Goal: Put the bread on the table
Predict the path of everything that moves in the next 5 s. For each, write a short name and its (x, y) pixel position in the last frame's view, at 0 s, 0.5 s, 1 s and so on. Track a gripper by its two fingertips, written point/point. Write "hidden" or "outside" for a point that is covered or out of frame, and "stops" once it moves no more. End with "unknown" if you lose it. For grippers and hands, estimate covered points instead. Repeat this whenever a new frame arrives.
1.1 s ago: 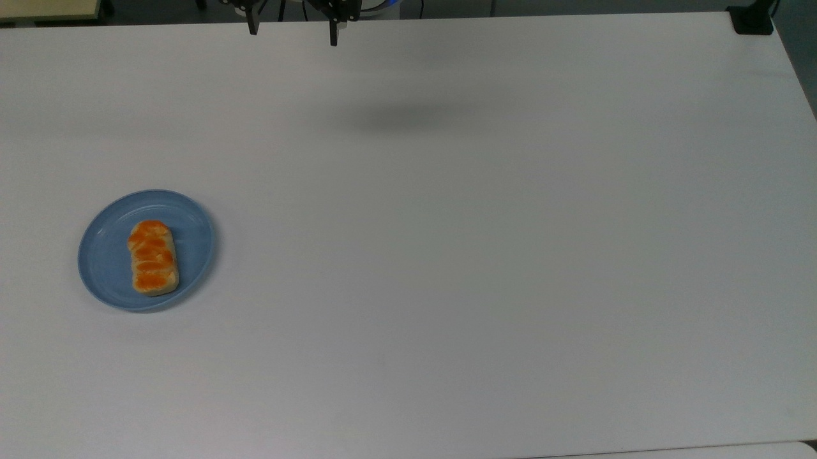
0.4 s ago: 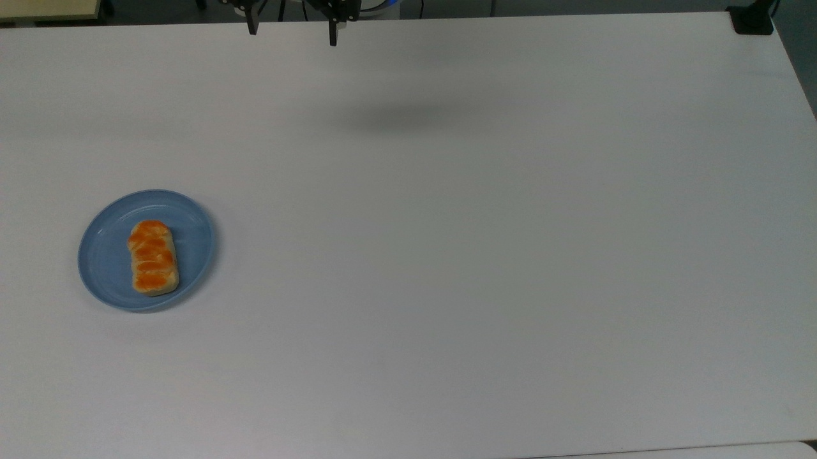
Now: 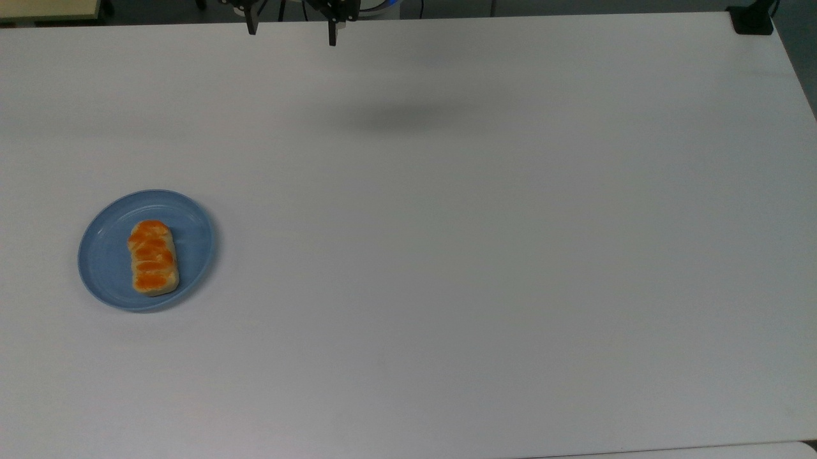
golden bread roll: (153, 258) (153, 258) (153, 258) (153, 258) (153, 258) (153, 258) (153, 258) (149, 258) (142, 258) (263, 259) (323, 259)
gripper: (257, 29)/(329, 39) (250, 30)/(323, 39) (223, 43)/(295, 51) (190, 116)/(258, 126) (162, 170)/(225, 182) (123, 218)/(186, 227) (123, 250)/(183, 257) (131, 256)/(177, 262) (134, 261)/(152, 263) (249, 259)/(267, 260) (312, 258)/(344, 259)

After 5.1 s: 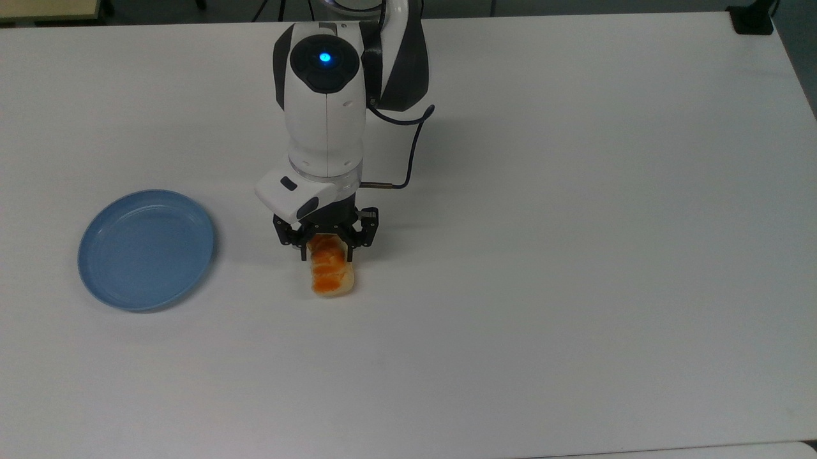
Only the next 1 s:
gripper: (307, 257)/(346, 258) (328, 224)/(390, 224) (324, 99)/(393, 104)

